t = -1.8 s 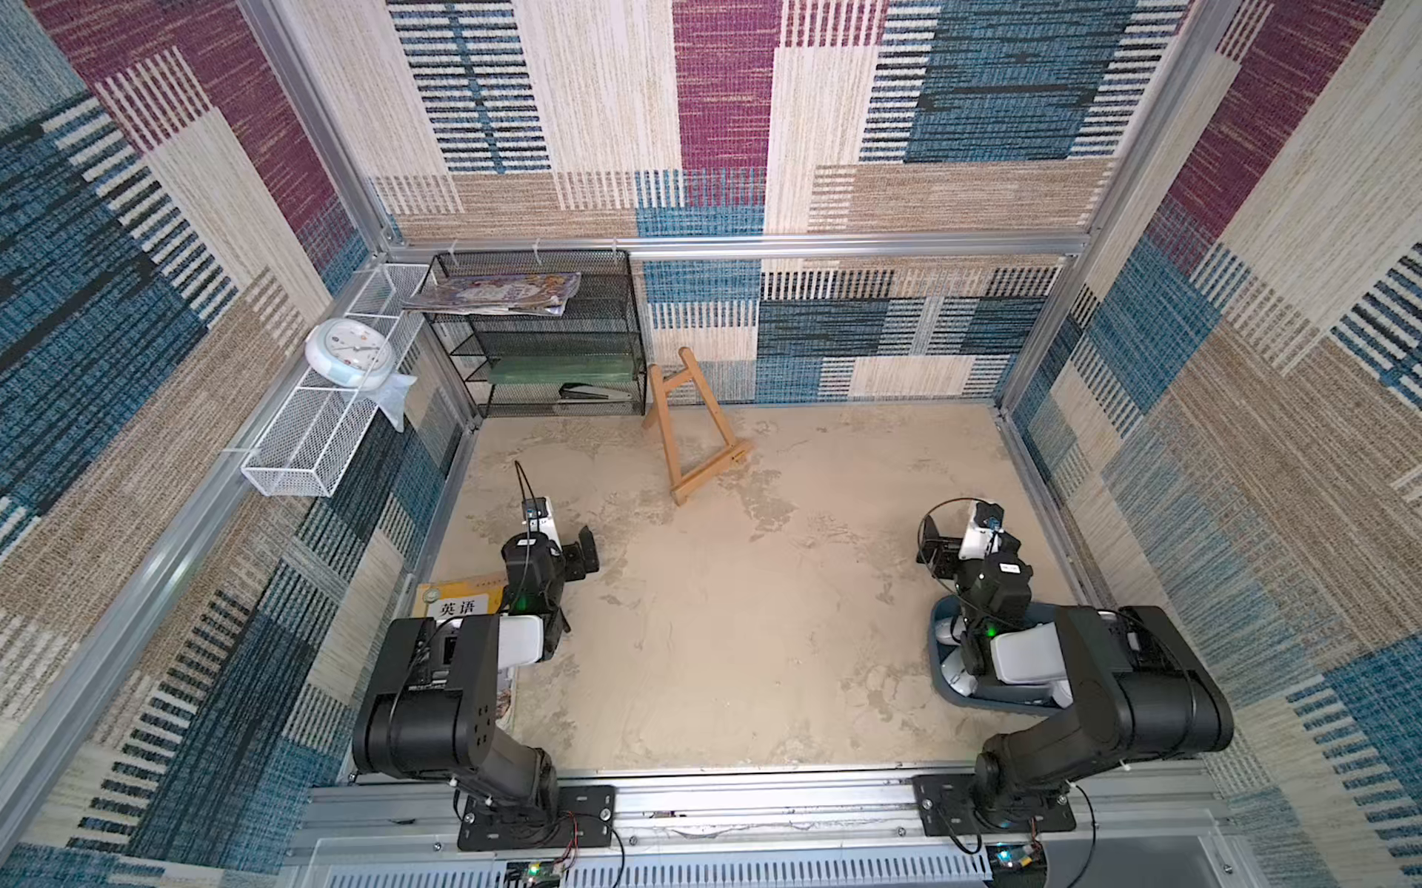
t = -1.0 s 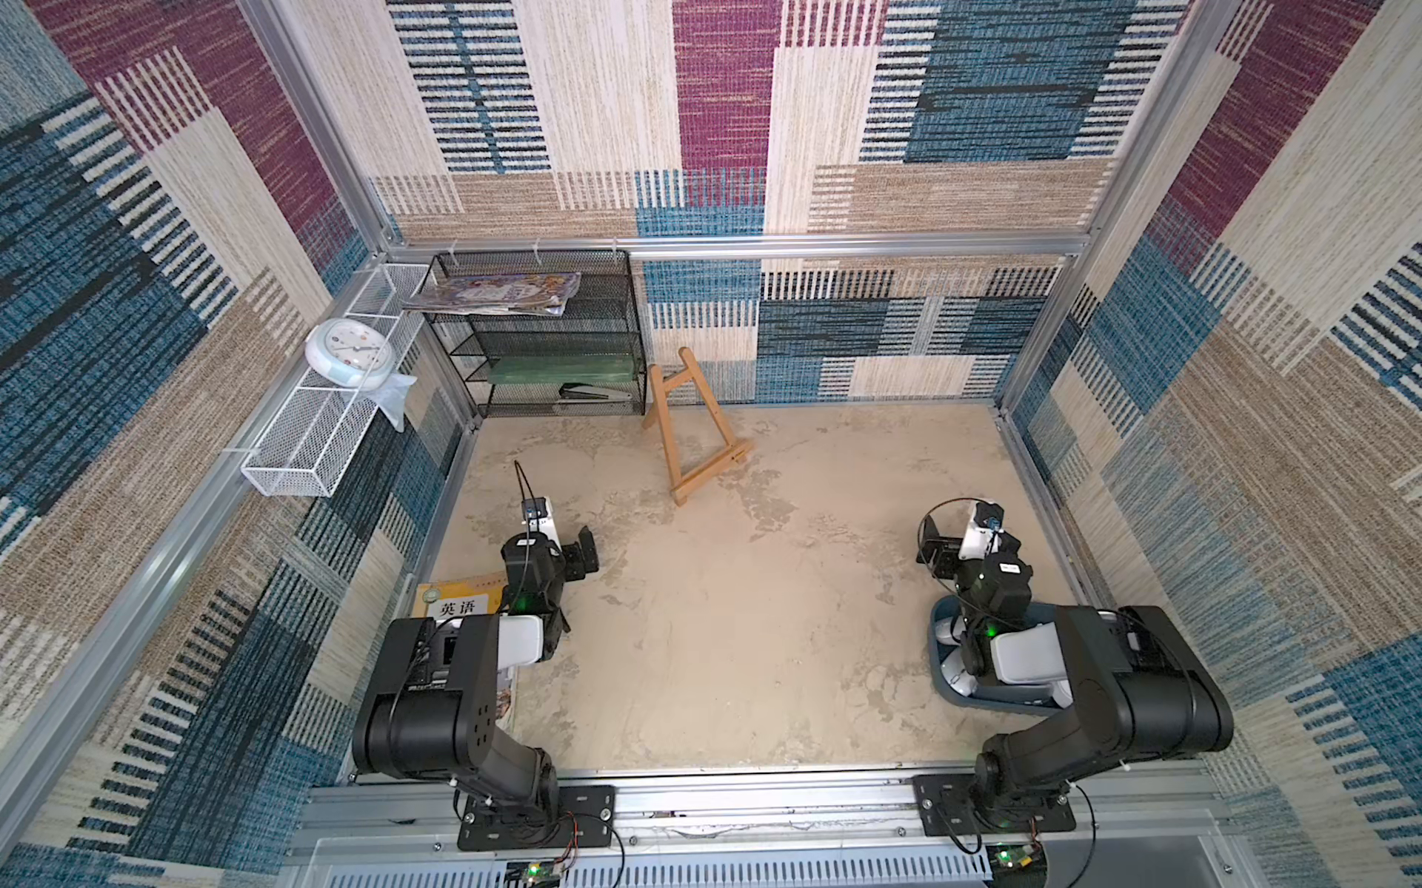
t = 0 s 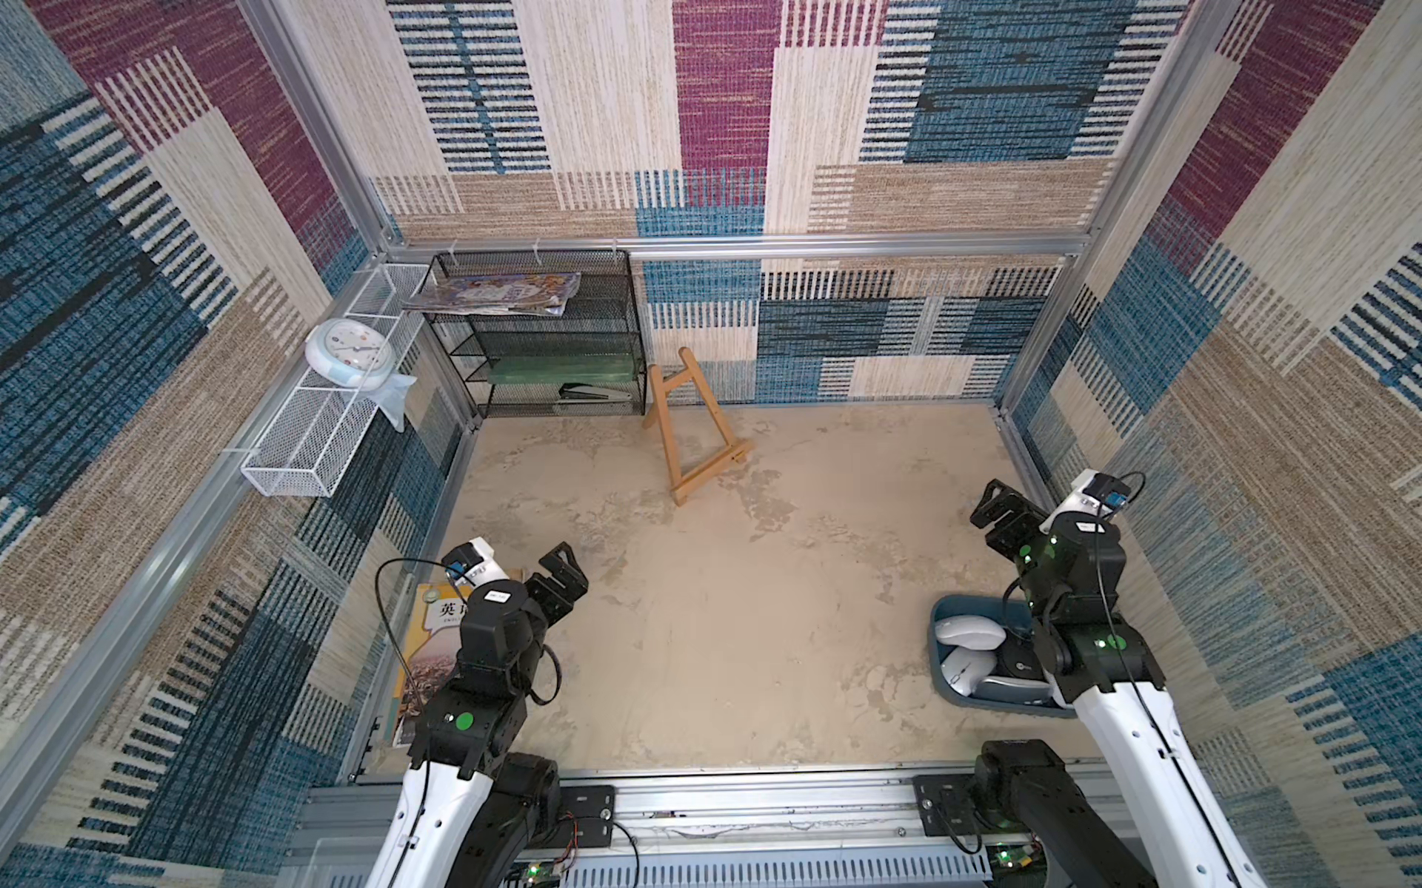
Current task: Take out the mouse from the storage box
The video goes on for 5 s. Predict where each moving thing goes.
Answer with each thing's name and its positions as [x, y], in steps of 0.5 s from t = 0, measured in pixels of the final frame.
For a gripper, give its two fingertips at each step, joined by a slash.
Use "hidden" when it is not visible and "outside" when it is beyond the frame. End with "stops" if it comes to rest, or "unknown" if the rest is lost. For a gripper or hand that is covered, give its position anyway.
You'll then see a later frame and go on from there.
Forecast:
teal storage box: [1013, 655] [1013, 655] [1013, 655] [968, 645] [906, 631] [902, 630] [902, 630] [896, 632] [818, 622] [770, 615] [772, 614]
white mouse: [1066, 677] hidden hidden hidden [951, 646] [951, 646] [951, 646] [943, 648] [868, 635] [820, 627] [821, 627]
white mouse: [969, 633] [969, 633] hidden hidden [853, 610] [856, 610] [858, 610] [856, 609] [782, 602] [736, 597] [738, 596]
black mouse: [1018, 657] [1018, 657] [1018, 657] [971, 647] [908, 634] [904, 633] [904, 633] [899, 635] [825, 624] [778, 617] [778, 616]
robot's left gripper: [521, 584]/[568, 547] [539, 619]/[586, 582] [556, 619]/[605, 588] [588, 614]/[637, 590] [633, 618]/[686, 603] [738, 605]/[797, 610] [784, 598]/[843, 617] [764, 599]/[820, 619] [686, 596]/[743, 606] [665, 608]/[720, 606] [696, 619]/[745, 614]
robot's right gripper: [990, 483]/[1043, 519] [908, 565]/[959, 598] [887, 597]/[939, 629] [819, 593]/[871, 616] [778, 567]/[830, 586] [877, 540]/[938, 562] [919, 555]/[982, 582] [920, 556]/[983, 583] [887, 562]/[949, 584] [830, 581]/[884, 599] [799, 604]/[846, 621]

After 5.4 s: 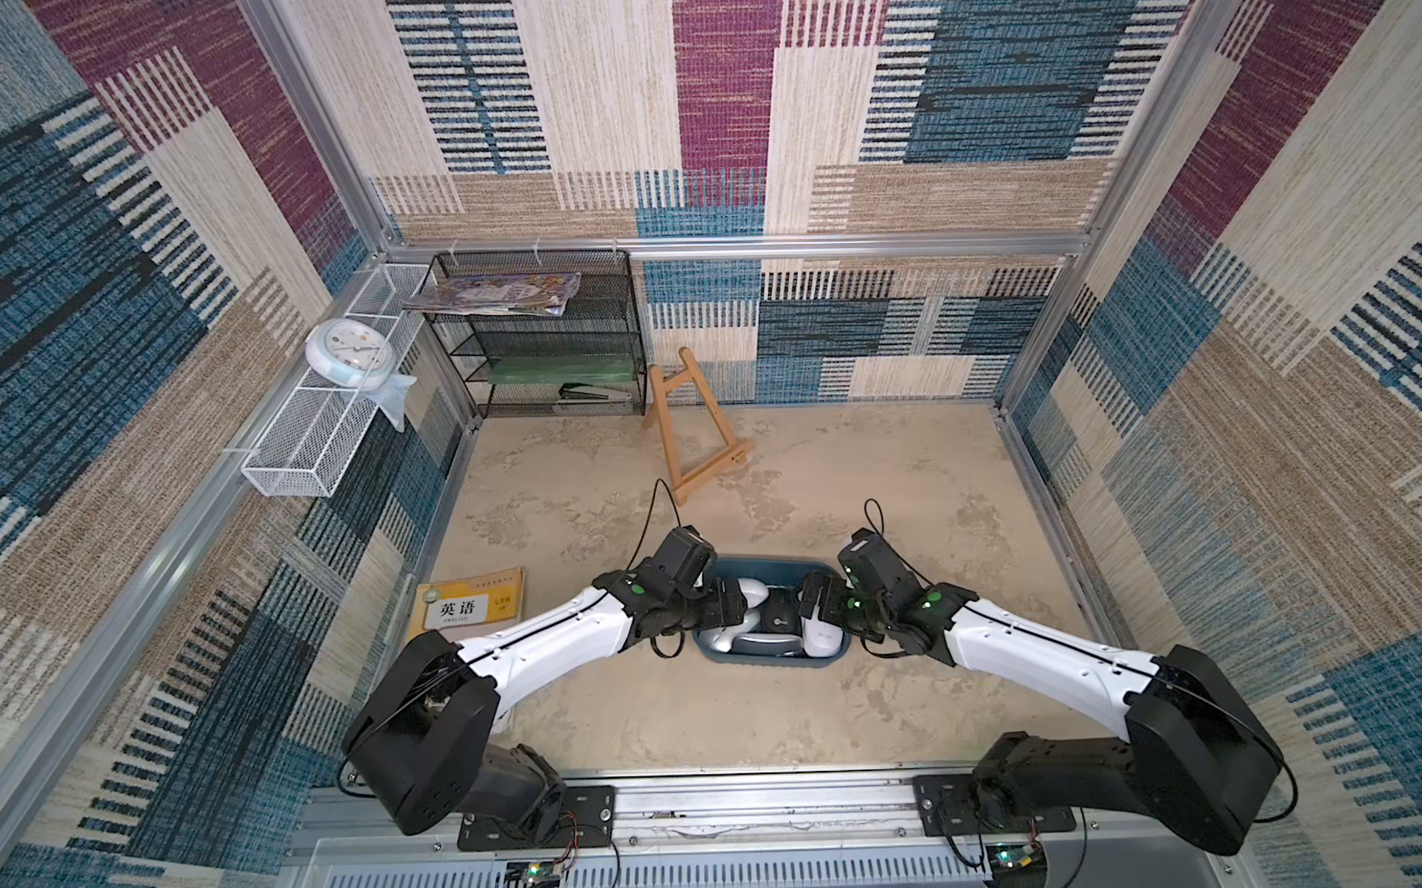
teal storage box: [773, 610] [771, 587] [767, 566] stops
white mouse: [822, 624] [817, 599] [812, 575] [811, 568] [811, 568] [811, 568] [811, 568] [807, 570] [805, 572] [803, 573] [790, 577]
white mouse: [738, 593] [736, 572] [732, 552] [729, 548] hidden hidden hidden hidden hidden hidden hidden
black mouse: [780, 613] [777, 589] [772, 568] [769, 564] hidden hidden hidden hidden hidden hidden hidden
robot's left gripper: [699, 613]/[748, 605] [704, 586]/[752, 575] [695, 566]/[742, 550] [647, 554]/[696, 532] [745, 561]/[797, 554] [778, 570]/[827, 567] [789, 573]/[832, 570] [791, 578]/[825, 576] [793, 567]/[814, 566] stops
robot's right gripper: [791, 595]/[839, 612] [786, 562]/[835, 579] [781, 543]/[828, 562] [853, 527]/[908, 545] [898, 544]/[955, 562] [906, 560]/[963, 578] stops

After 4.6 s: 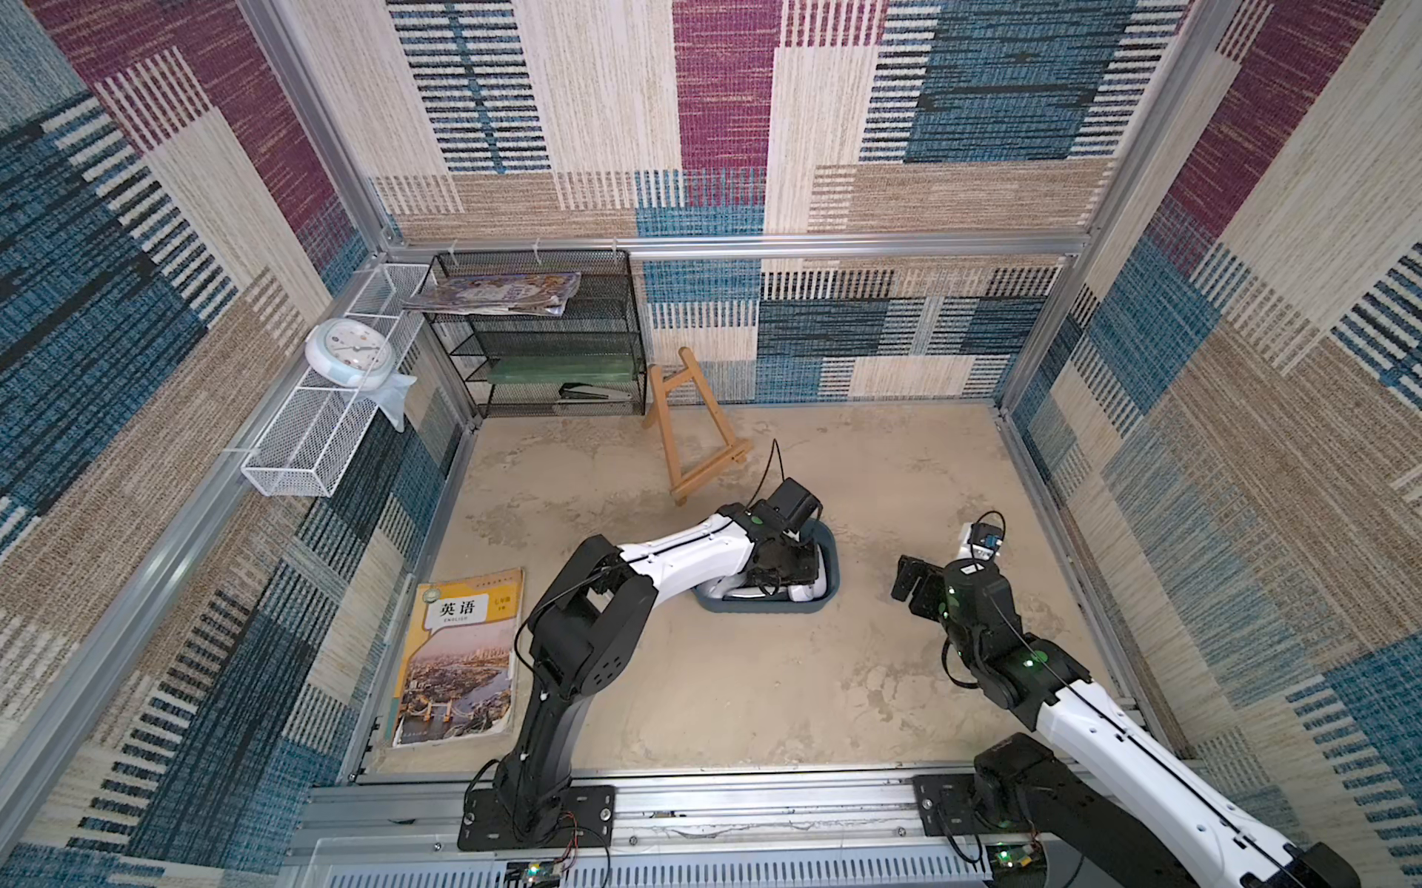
white mouse: [802, 573] [787, 578] [749, 615] [674, 642] [656, 632] stops
robot's left gripper: [798, 577]/[817, 575] [790, 569]/[809, 566] [747, 607]/[766, 605] [668, 636]/[685, 630] [652, 632]/[666, 621] [660, 624]/[675, 611] [632, 619]/[663, 597] [581, 614]/[625, 593] stops
robot's right gripper: [903, 559]/[960, 577] [903, 558]/[960, 577] [890, 547]/[946, 565] [867, 553]/[921, 569] [844, 551]/[896, 564] [817, 545]/[870, 554] [791, 548]/[845, 549] [736, 561]/[785, 539] [724, 568]/[756, 527] [719, 568]/[744, 526] [719, 566]/[736, 534]

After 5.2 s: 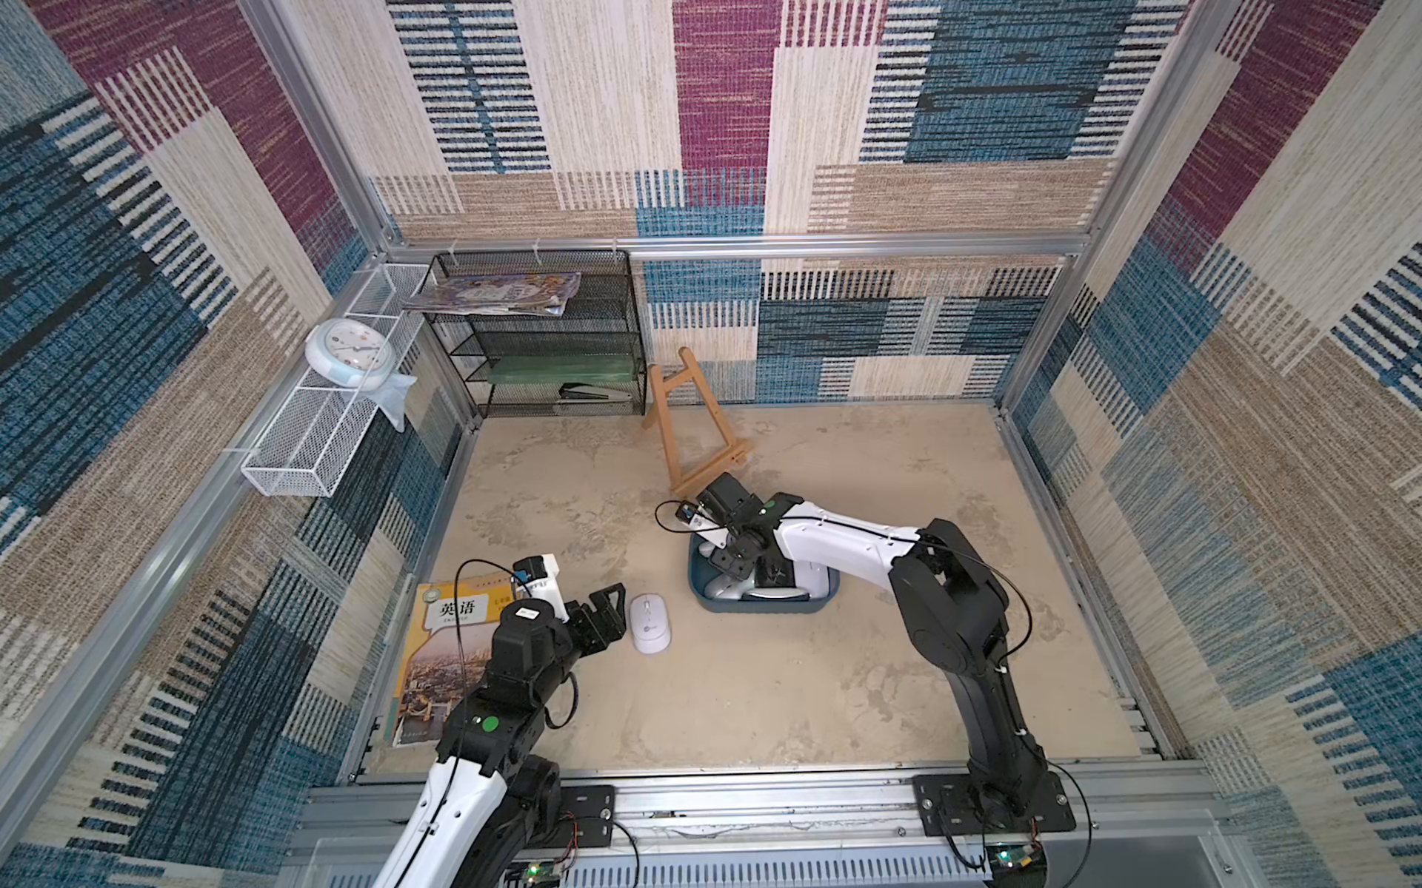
robot's left gripper: [578, 604]/[622, 588] [580, 608]/[625, 591] [577, 608]/[622, 590] [576, 609]/[622, 590] [577, 609]/[622, 590] [577, 610]/[622, 591] [578, 611]/[623, 592] [578, 610]/[624, 591] [577, 611]/[622, 591] [579, 614]/[625, 595] [645, 582]/[693, 567]
robot's right gripper: [724, 563]/[740, 534] [732, 559]/[740, 543] [730, 545]/[740, 529] [760, 536]/[775, 523] [850, 548]/[870, 542] [885, 571]/[906, 569] [887, 584]/[908, 581] [873, 587]/[900, 582] [856, 586]/[892, 579] [859, 547]/[904, 544] [855, 559]/[900, 557]

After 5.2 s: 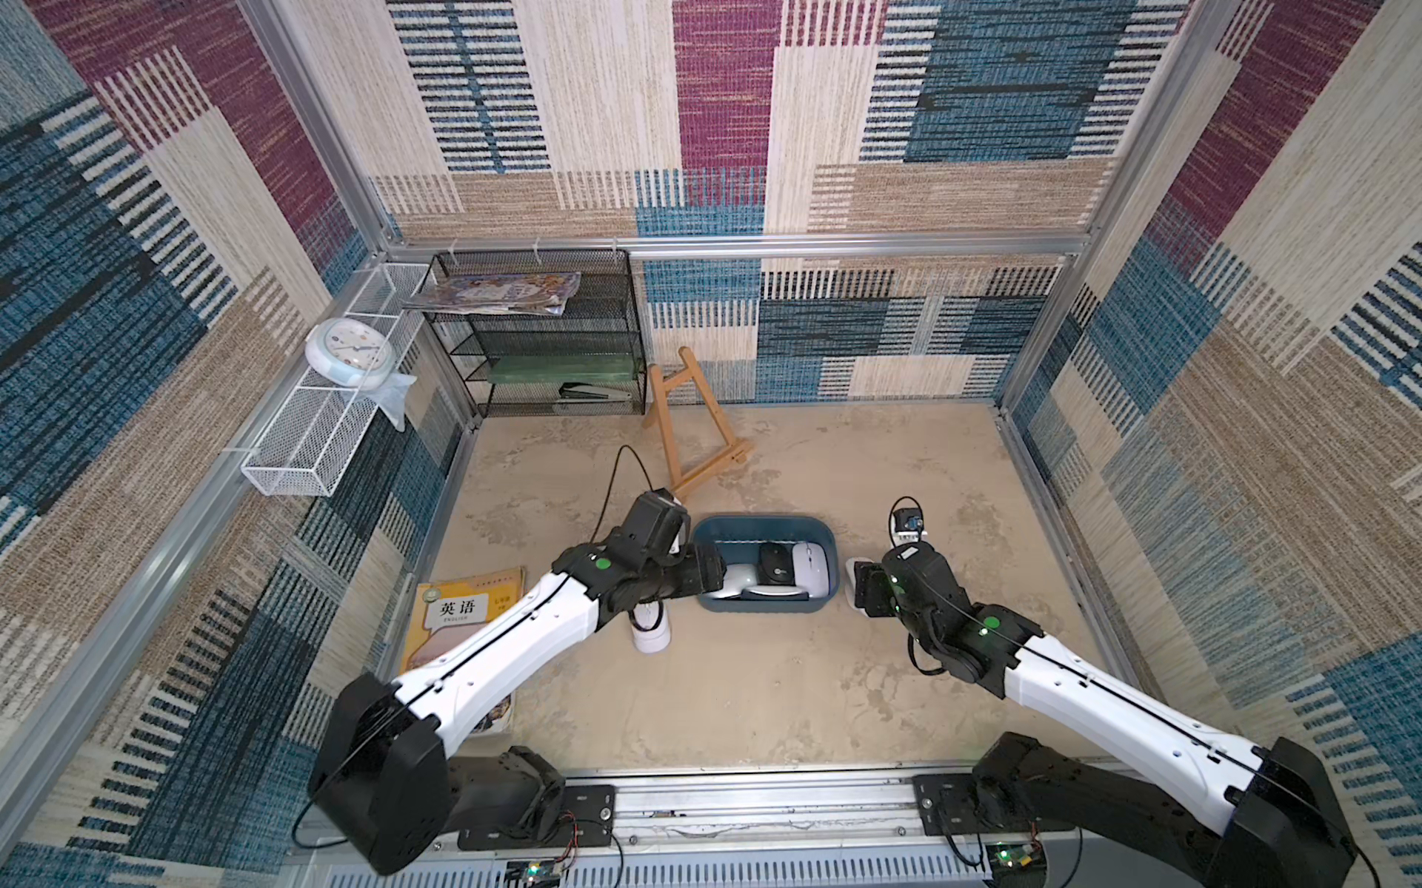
black mouse: [775, 564] [775, 564] [775, 564] [775, 564] [775, 562] [775, 561] [775, 559] [773, 560] [766, 562] [754, 566] [733, 608]
robot's left gripper: [674, 577]/[724, 567] [732, 562]/[789, 565] [747, 567]/[799, 574] [745, 566]/[789, 574] [741, 557]/[789, 568] [745, 559]/[792, 571] [749, 563]/[791, 571] [753, 565]/[789, 571] [751, 558]/[788, 563] [739, 563]/[777, 568] [716, 605]/[757, 611]

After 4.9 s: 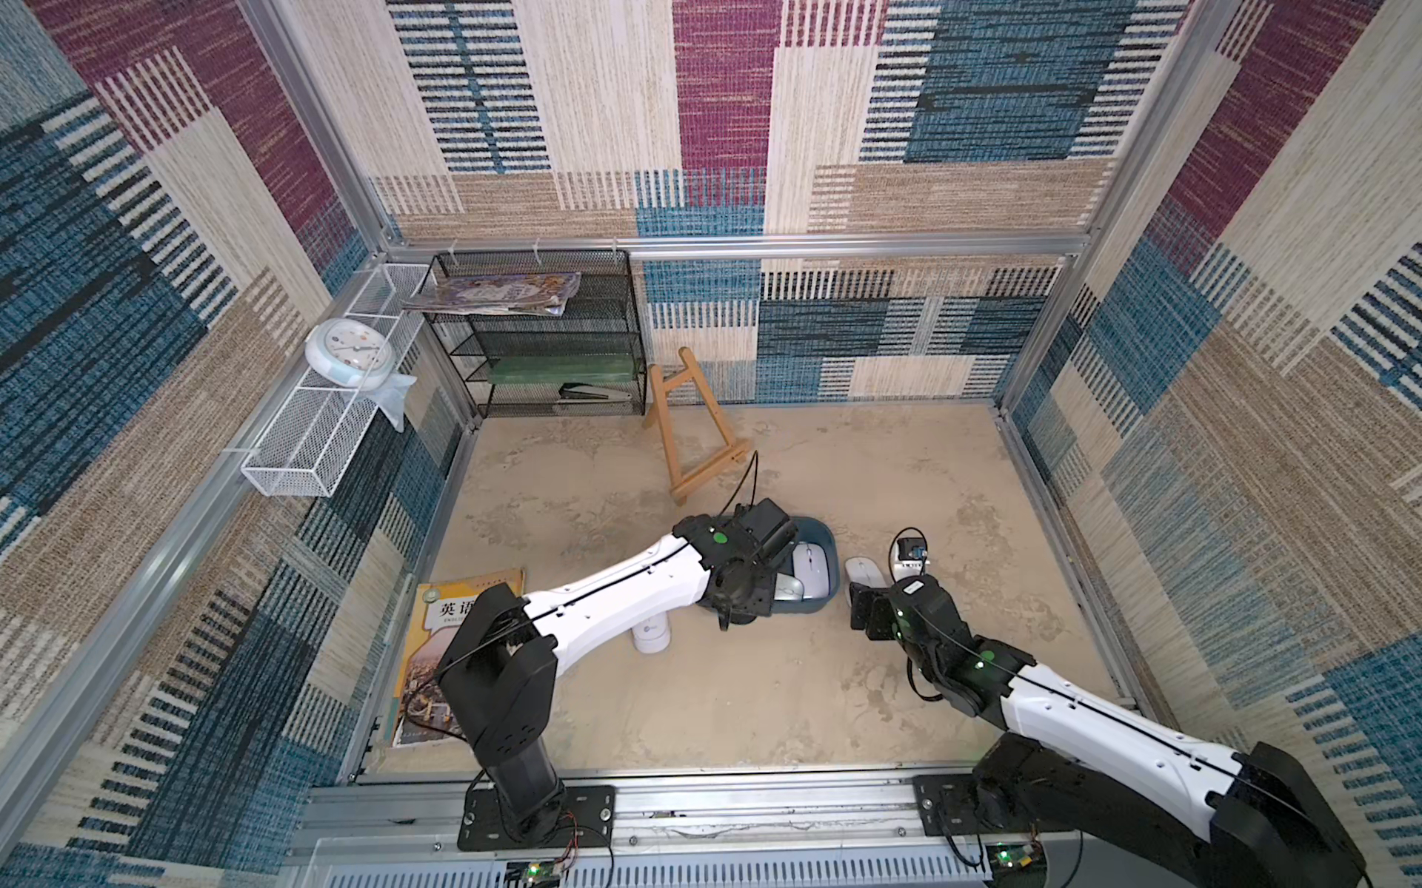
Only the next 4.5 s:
black mouse: [740, 595] [707, 652] [695, 679] [700, 688] stops
robot's left gripper: [722, 594]/[762, 599] [688, 649]/[729, 655] [679, 679]/[720, 685] [686, 688]/[727, 694] [684, 672]/[743, 682] [604, 618]/[667, 613] [561, 626]/[624, 618] stops
robot's right gripper: [852, 586]/[903, 585] [845, 585]/[896, 582] [842, 587]/[892, 584] [841, 587]/[891, 584] [841, 587]/[891, 583] [811, 535]/[861, 527] [749, 539]/[795, 529] [708, 563]/[755, 558] [705, 570]/[747, 569] [710, 568]/[743, 568]

